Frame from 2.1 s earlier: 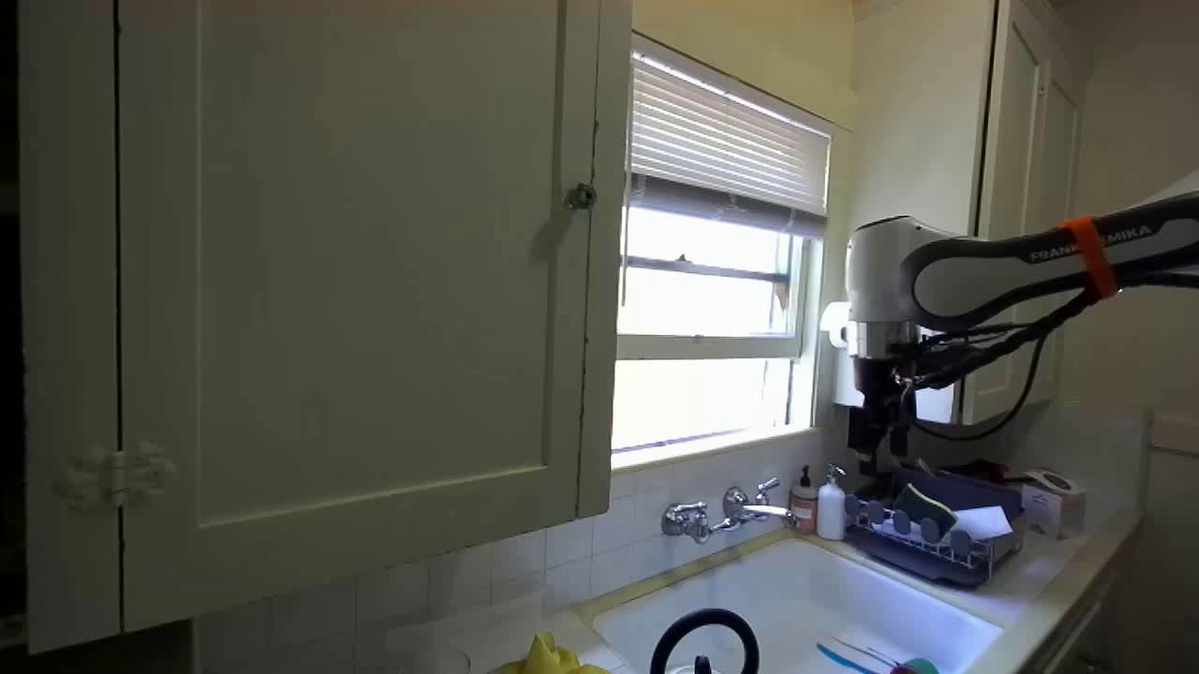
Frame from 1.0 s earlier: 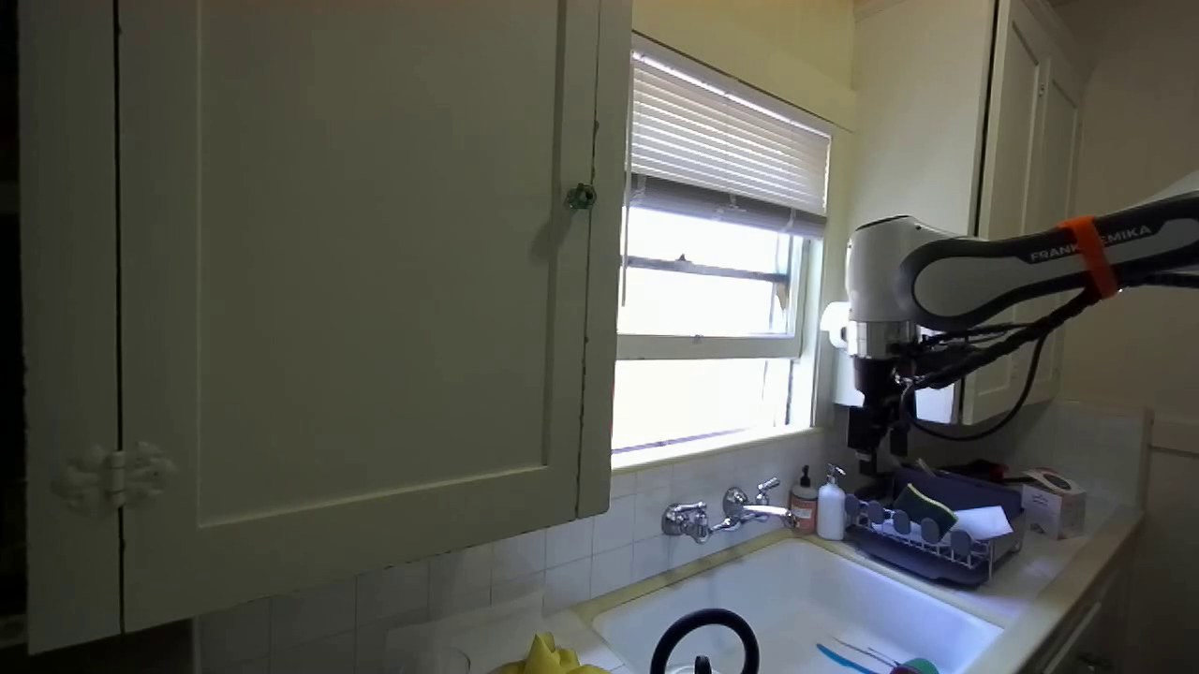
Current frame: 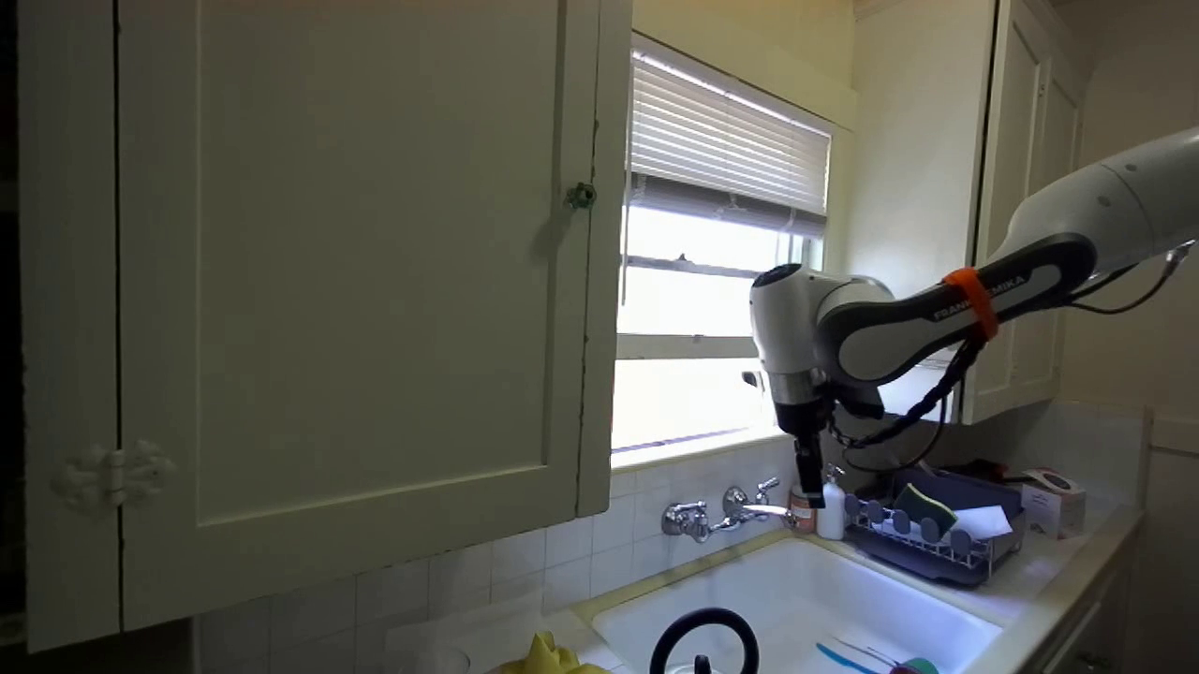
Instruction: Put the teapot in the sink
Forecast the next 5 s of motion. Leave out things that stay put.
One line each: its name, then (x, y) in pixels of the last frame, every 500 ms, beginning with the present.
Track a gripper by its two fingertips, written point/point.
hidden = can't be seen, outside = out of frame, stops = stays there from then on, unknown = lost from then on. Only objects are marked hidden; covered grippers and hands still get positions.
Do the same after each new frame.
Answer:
stainless steel teapot: (702, 663) (702, 663) (702, 663) (702, 663) (702, 663) (702, 663) (703, 663) (704, 662) (713, 660) (746, 658) (811, 659)
gripper: (816, 469)/(819, 505) (792, 466)/(799, 504) (741, 487)/(750, 524) (681, 518)/(697, 560) (672, 571)/(696, 620) (680, 586)/(706, 630) (667, 604)/(704, 638) (690, 627)/(710, 640) (707, 629)/(711, 631) (727, 611)/(729, 615) (812, 610)/(814, 615)

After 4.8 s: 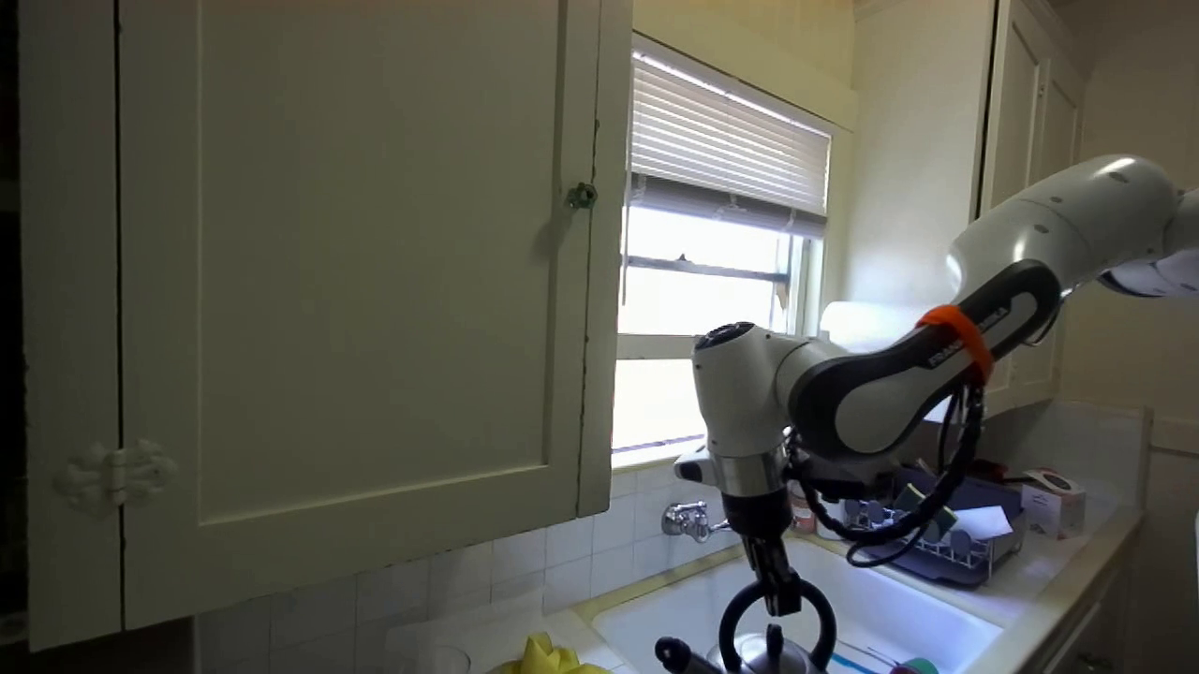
stainless steel teapot: (766, 657) (874, 660) (914, 638) (913, 637) (904, 620) (893, 598) (911, 603) (930, 603) (954, 586) (941, 558) (926, 539)
gripper: (772, 610)/(775, 614) (882, 615)/(884, 621) (925, 564)/(925, 569) (925, 565)/(925, 570) (928, 539)/(925, 542) (908, 520)/(905, 522) (934, 530)/(930, 531) (941, 532)/(937, 533) (966, 518)/(960, 517) (959, 497)/(954, 496) (934, 483)/(929, 482)

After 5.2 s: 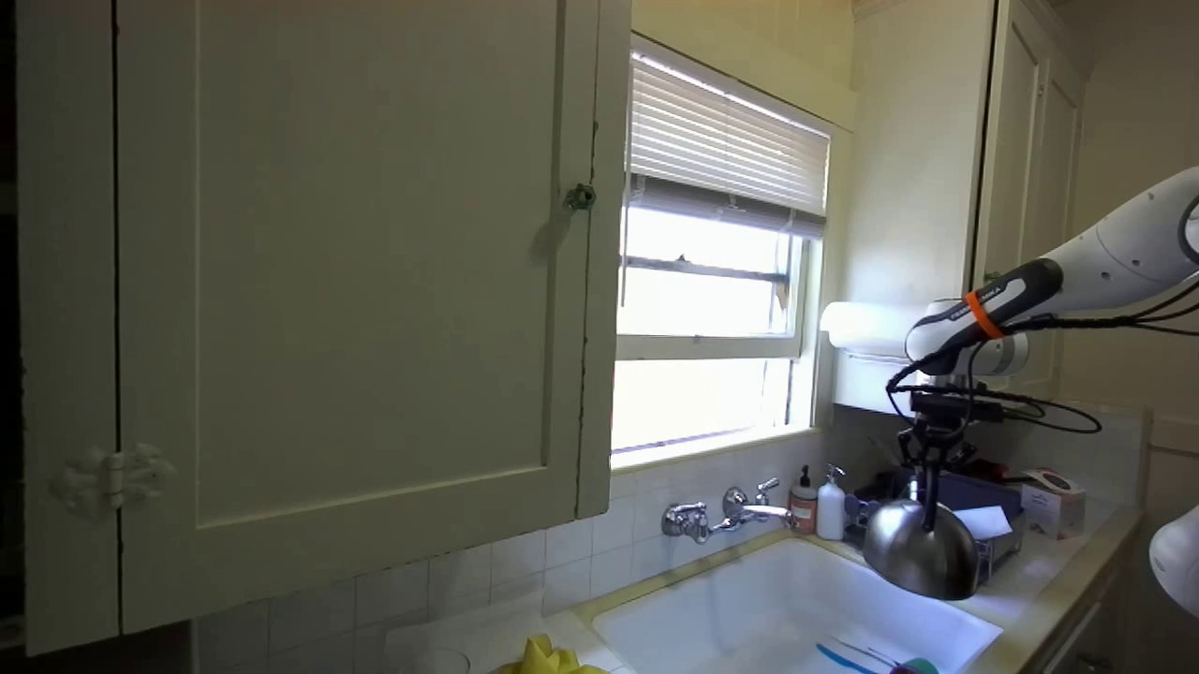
stainless steel teapot: (922, 539) (921, 544) (877, 564) (863, 572) (850, 581) (848, 593) (853, 608) (848, 625) (843, 633) stops
gripper: (935, 486)/(930, 485) (935, 488)/(931, 487) (885, 505)/(881, 504) (849, 505)/(845, 504) (846, 523)/(843, 522) (855, 544)/(851, 543) (859, 554)/(855, 553) (856, 570)/(852, 569) (848, 582)/(844, 581) (860, 581)/(838, 574) (909, 561)/(863, 555)

